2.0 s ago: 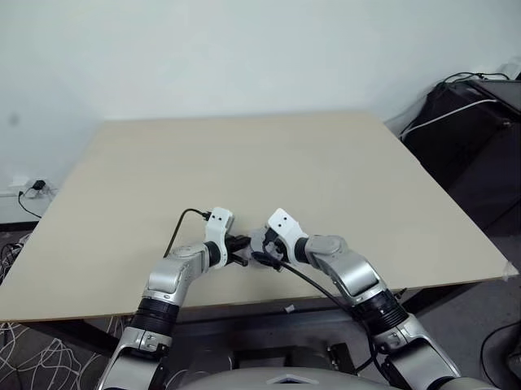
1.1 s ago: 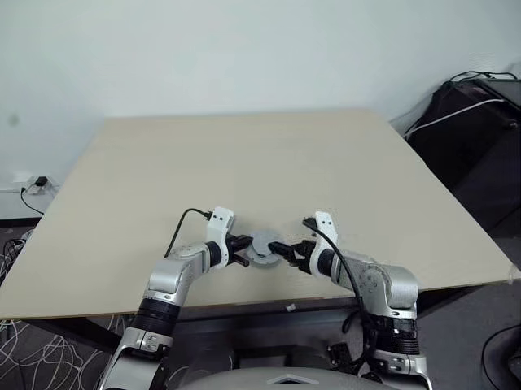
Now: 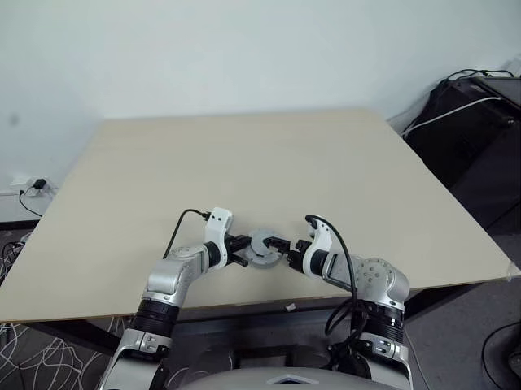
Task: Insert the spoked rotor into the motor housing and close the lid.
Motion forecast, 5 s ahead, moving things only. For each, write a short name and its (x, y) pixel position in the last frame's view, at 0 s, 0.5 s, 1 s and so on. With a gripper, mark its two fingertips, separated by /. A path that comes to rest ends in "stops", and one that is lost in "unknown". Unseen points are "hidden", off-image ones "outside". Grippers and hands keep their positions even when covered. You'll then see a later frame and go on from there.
grey round motor housing: (263, 250) (262, 251) (260, 252) (258, 251) (256, 252) (255, 253) (254, 252) (255, 236) (253, 214) (242, 210) (232, 222)
grey round lid: (263, 246) (262, 247) (260, 248) (258, 246) (257, 247) (255, 249) (255, 247) (255, 231) (253, 209) (242, 205) (232, 216)
left gripper: (247, 264)/(252, 239) (247, 264)/(252, 239) (247, 263)/(251, 239) (243, 263)/(247, 239) (242, 263)/(245, 238) (240, 266)/(243, 240) (241, 248)/(241, 245) (233, 234)/(231, 246) (219, 233)/(221, 244) (220, 228)/(226, 244) (219, 225)/(227, 241)
right gripper: (263, 241)/(273, 257) (261, 241)/(271, 257) (259, 242)/(270, 258) (260, 243)/(268, 254) (259, 246)/(266, 256) (257, 247)/(265, 258) (258, 245)/(266, 256) (260, 229)/(267, 240) (259, 209)/(265, 219) (249, 204)/(256, 216) (240, 215)/(247, 229)

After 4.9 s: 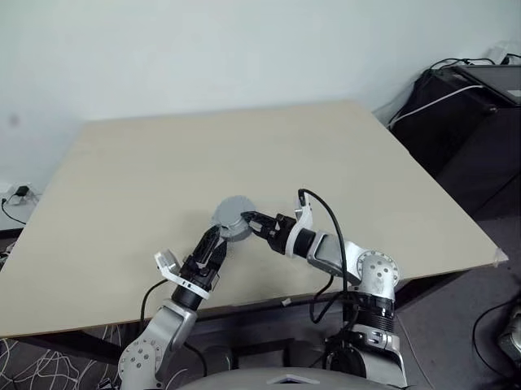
grey round motor housing: (234, 220) (226, 228) (219, 235) (216, 238) (220, 233) (220, 235) (214, 230) (198, 219) (186, 206) (193, 206) (191, 210)
grey round lid: (234, 214) (226, 223) (218, 231) (215, 234) (220, 229) (220, 230) (214, 226) (198, 215) (186, 202) (193, 202) (191, 206)
left gripper: (219, 225)/(227, 241) (221, 225)/(229, 245) (223, 225)/(230, 249) (223, 224)/(230, 251) (218, 224)/(224, 247) (218, 225)/(221, 245) (212, 221)/(214, 239) (197, 210)/(199, 226) (185, 196)/(186, 211) (193, 196)/(193, 211) (192, 197)/(191, 215)
right gripper: (241, 214)/(248, 227) (234, 222)/(241, 236) (227, 231)/(233, 245) (224, 235)/(230, 249) (227, 230)/(233, 245) (226, 232)/(234, 246) (231, 231)/(242, 238) (243, 228)/(264, 222) (255, 227)/(283, 210) (263, 237)/(291, 220) (263, 237)/(292, 221)

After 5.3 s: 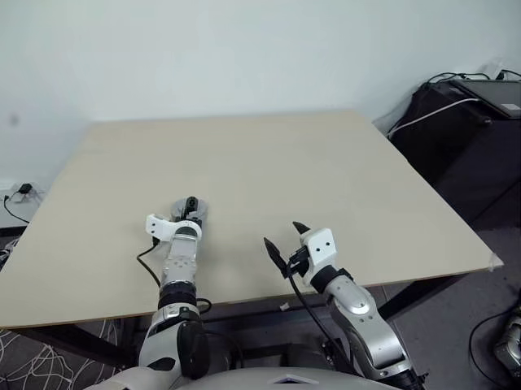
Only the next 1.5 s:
left gripper: (192, 197)/(191, 219) (166, 234)/(197, 236) (175, 232)/(209, 231) (188, 228)/(221, 234)
right gripper: (264, 237)/(292, 222) (268, 240)/(296, 226) (282, 247)/(312, 236) (287, 243)/(319, 232)

